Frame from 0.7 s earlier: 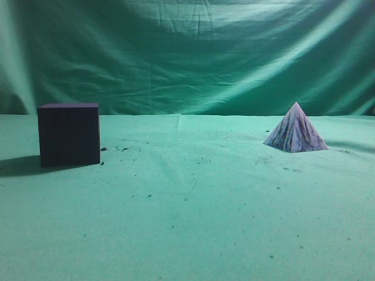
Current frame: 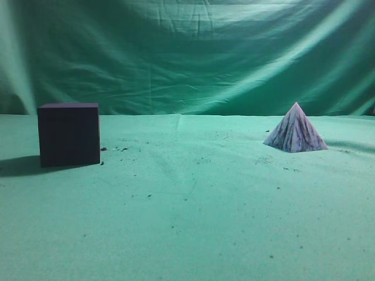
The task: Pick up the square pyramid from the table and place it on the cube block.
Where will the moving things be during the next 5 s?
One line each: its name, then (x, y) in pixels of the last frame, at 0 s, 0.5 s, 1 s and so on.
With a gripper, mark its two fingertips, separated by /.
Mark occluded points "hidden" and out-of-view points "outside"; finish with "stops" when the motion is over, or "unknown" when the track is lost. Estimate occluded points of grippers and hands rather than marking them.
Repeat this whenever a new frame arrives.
marbled square pyramid: (296, 132) (296, 132) (296, 132) (296, 132) (296, 132) (296, 132) (296, 132) (296, 132) (290, 114) (225, 12) (118, 41)
black robot gripper: outside outside outside outside outside outside (275, 150)/(330, 144) (272, 148)/(322, 144) (272, 130)/(313, 123) (204, 25)/(248, 19) (92, 56)/(144, 51)

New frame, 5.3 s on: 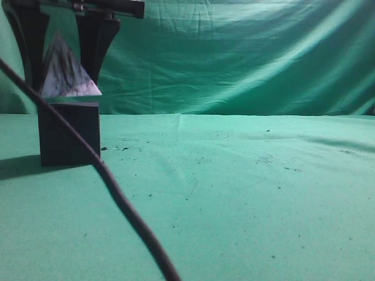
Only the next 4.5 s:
marbled square pyramid: (63, 73) (63, 84) stops
black robot gripper: (35, 94)/(90, 88) (41, 92)/(86, 87) (35, 53)/(96, 50) outside outside outside outside outside outside outside

